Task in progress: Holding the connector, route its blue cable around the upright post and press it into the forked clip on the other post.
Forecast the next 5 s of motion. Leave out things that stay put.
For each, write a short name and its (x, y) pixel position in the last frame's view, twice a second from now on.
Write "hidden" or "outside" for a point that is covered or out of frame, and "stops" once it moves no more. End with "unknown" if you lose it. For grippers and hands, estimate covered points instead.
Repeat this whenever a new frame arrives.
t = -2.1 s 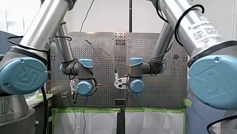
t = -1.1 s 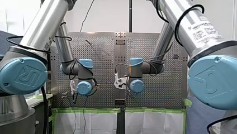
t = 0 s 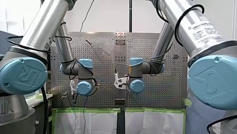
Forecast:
blue cable with connector: (84, 107) (84, 107) (84, 107) (84, 107) (84, 107) (84, 107) (85, 107) (87, 106) (86, 103) (86, 97) (83, 90)
robot's left gripper: (93, 82) (93, 82) (93, 82) (93, 82) (93, 82) (93, 82) (94, 81) (96, 81) (95, 81) (93, 72) (89, 63)
robot's right gripper: (127, 79) (127, 79) (127, 79) (127, 79) (127, 79) (128, 83) (128, 83) (128, 83) (128, 82) (127, 67) (123, 50)

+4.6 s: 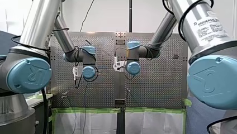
blue cable with connector: (86, 96) (83, 89) (80, 82) (78, 78) (77, 77) (76, 76) (75, 77) (76, 78) (79, 80) (82, 82) (84, 83)
robot's left gripper: (93, 70) (87, 61) (84, 52) (81, 38) (80, 35) (77, 31) (74, 37) (75, 41) (80, 47) (81, 50) (83, 50)
robot's right gripper: (126, 64) (122, 46) (118, 38) (118, 36) (116, 35) (114, 34) (113, 34) (114, 35) (115, 40) (115, 48) (115, 55)

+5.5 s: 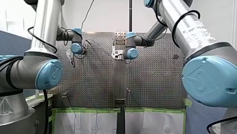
blue cable with connector: (86, 84) (87, 85) (88, 87) (91, 87) (92, 86) (93, 85) (95, 84) (96, 82) stops
robot's left gripper: (83, 52) (84, 54) (84, 55) (84, 55) (85, 55) (85, 55) (85, 55) (85, 55) (85, 55) (86, 55) (89, 57)
robot's right gripper: (119, 56) (123, 62) (127, 71) (133, 76) (139, 80) (146, 84) (150, 94) (151, 102) (150, 103) (148, 103) (147, 103)

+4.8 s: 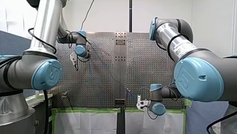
robot's left gripper: (87, 56) (87, 58) (83, 56) (77, 47) (76, 32) (82, 28) (82, 36) (82, 37) (81, 37) stops

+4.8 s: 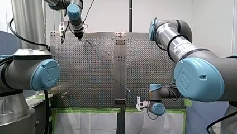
robot's left gripper: (79, 37) (82, 37) (89, 40) (95, 45) (103, 49) (99, 46) (99, 46) (96, 46) (97, 49) (99, 54) (102, 63)

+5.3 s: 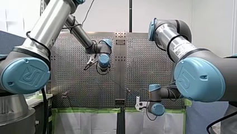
robot's left gripper: (105, 69) (107, 80) (107, 82) (108, 85) (109, 86) (110, 92) (113, 97) (114, 99) (115, 98) (117, 97) (118, 97)
robot's right gripper: (146, 105) (143, 104) (141, 104) (139, 104) (137, 104) (136, 104) (135, 104) (136, 104) (136, 104) (137, 104) (140, 102)

